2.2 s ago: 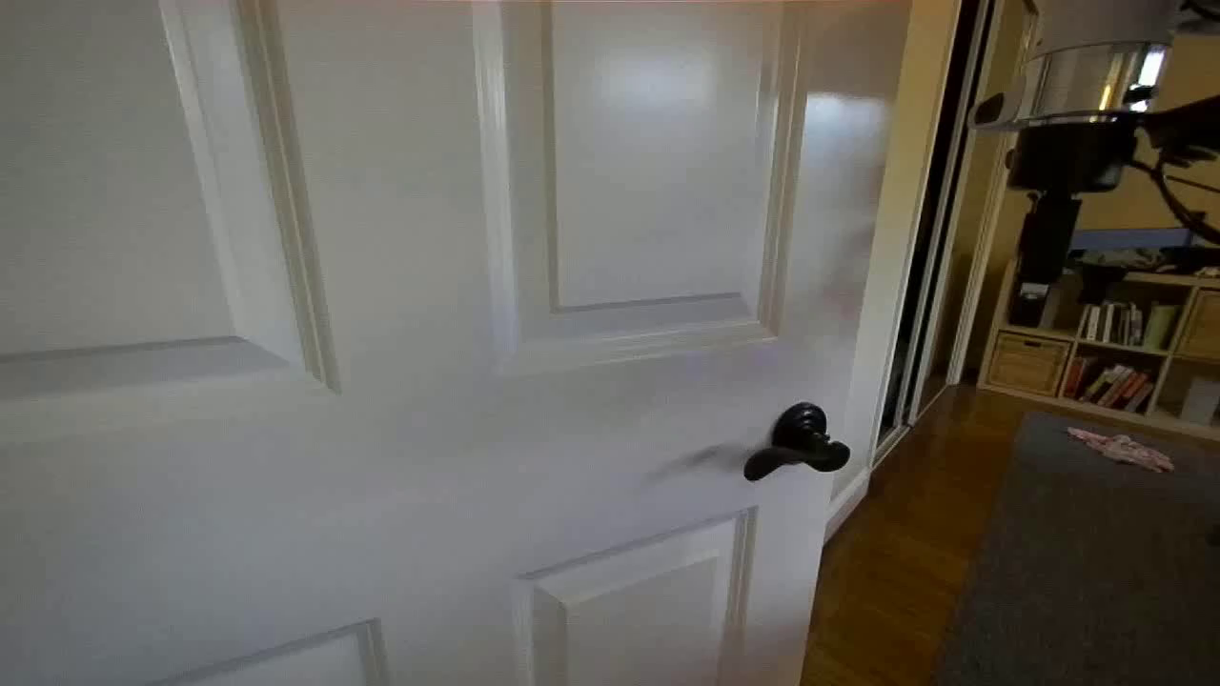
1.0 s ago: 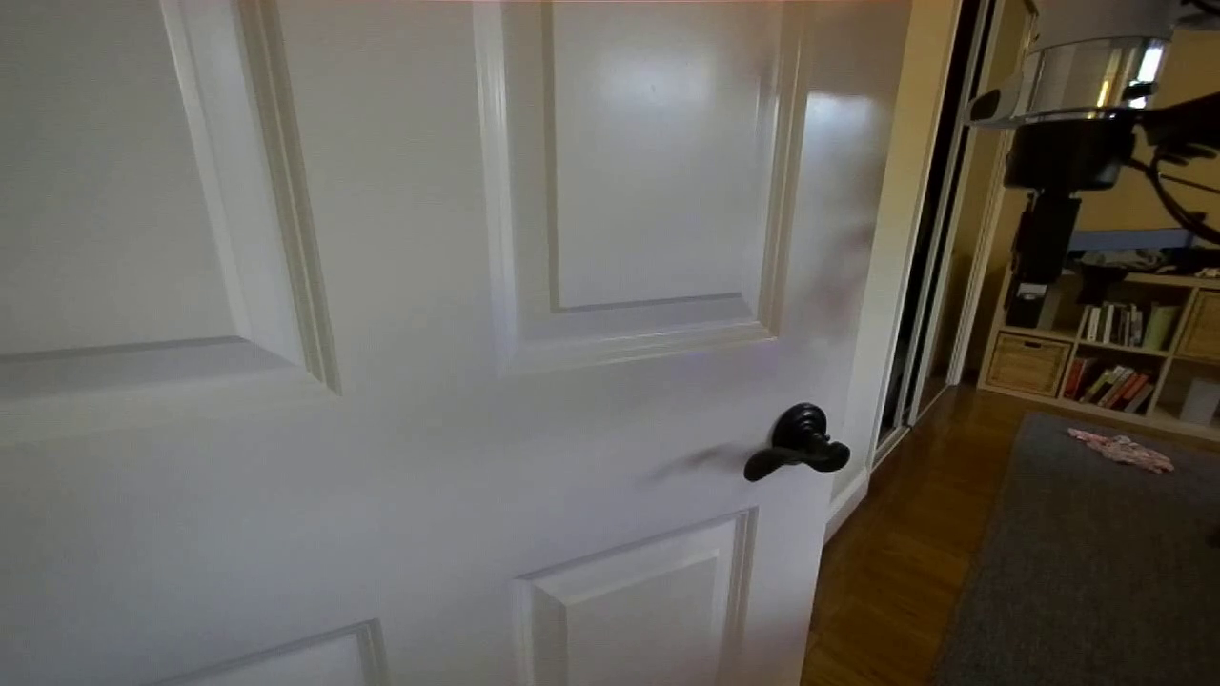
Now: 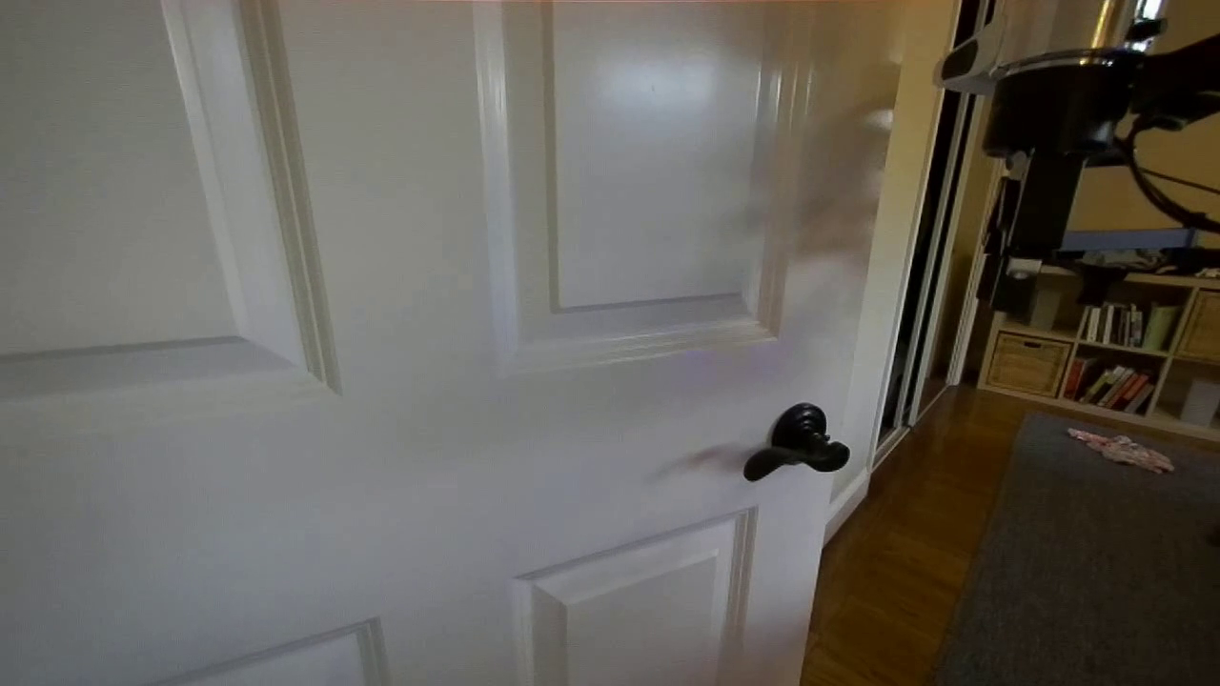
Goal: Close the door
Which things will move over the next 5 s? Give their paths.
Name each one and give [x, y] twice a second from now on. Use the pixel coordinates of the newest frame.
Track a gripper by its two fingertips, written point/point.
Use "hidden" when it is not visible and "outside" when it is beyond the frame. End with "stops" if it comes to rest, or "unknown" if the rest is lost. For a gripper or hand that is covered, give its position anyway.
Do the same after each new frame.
white panelled door: [438, 339] [438, 339] [434, 339] [424, 339] [411, 339] [395, 339] [380, 339] [368, 339] [357, 339] stops
gripper: [988, 298]/[1005, 310] [951, 289]/[974, 303] [911, 296]/[929, 311] [857, 265]/[850, 275] [814, 249]/[786, 254] [794, 233]/[753, 235] [780, 237]/[736, 239] [763, 229]/[717, 232] [745, 224]/[697, 227] [726, 224]/[676, 227] [715, 222]/[665, 225]

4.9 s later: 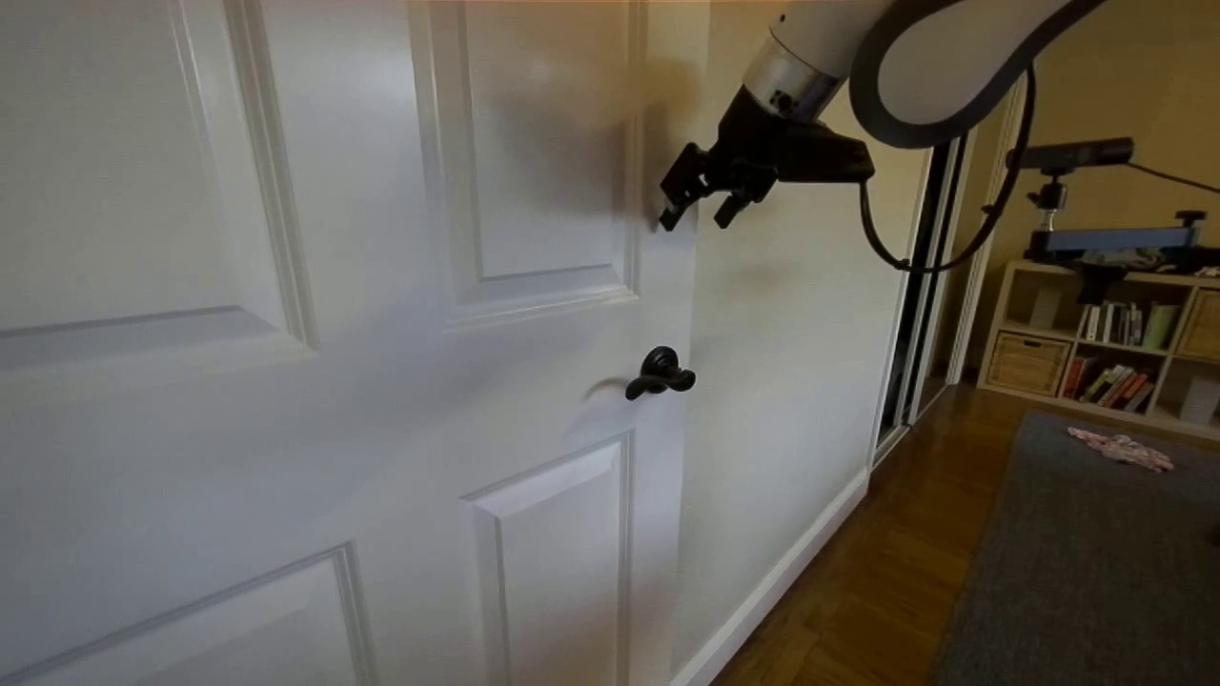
gripper: [717, 222]/[667, 225] [710, 222]/[661, 225] [700, 224]/[651, 227] [690, 227]/[641, 231] [684, 231]/[635, 235] [674, 239]/[626, 243] [666, 238]/[618, 242] [671, 231]/[623, 236] [680, 236]/[634, 244] [727, 271]/[685, 284] [748, 313]/[713, 327]

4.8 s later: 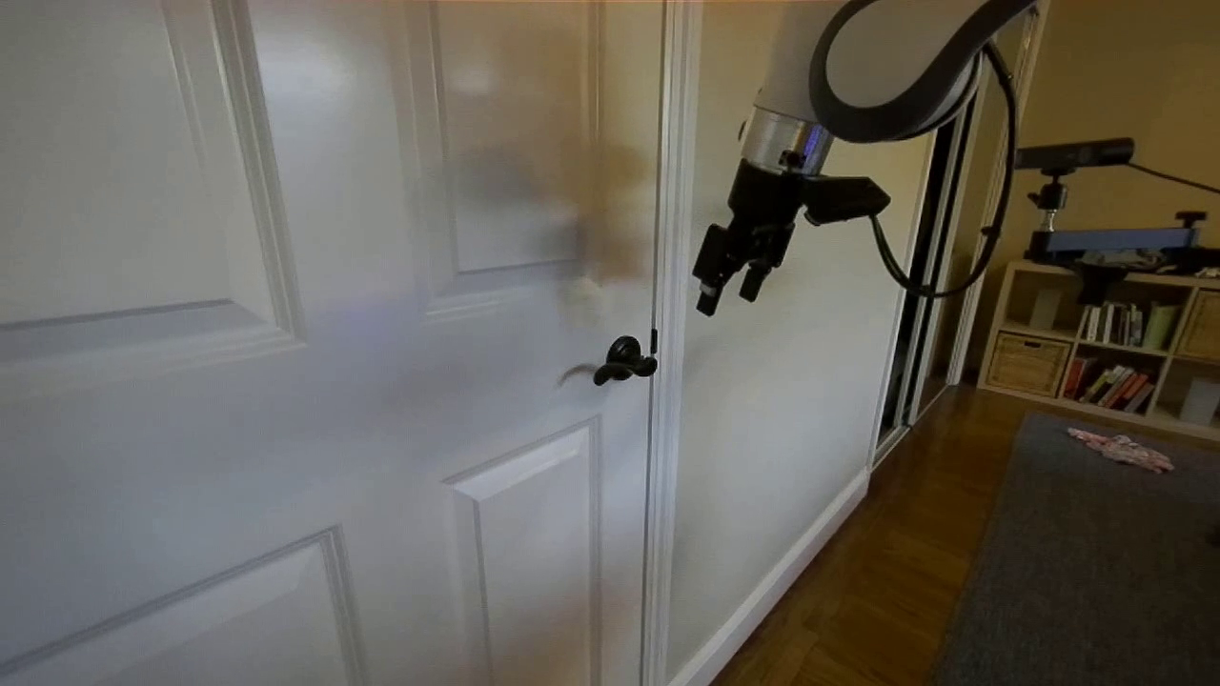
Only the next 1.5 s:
gripper: [744, 297]/[705, 310] [746, 330]/[723, 340] [812, 374]/[801, 382] [914, 384]/[895, 409]

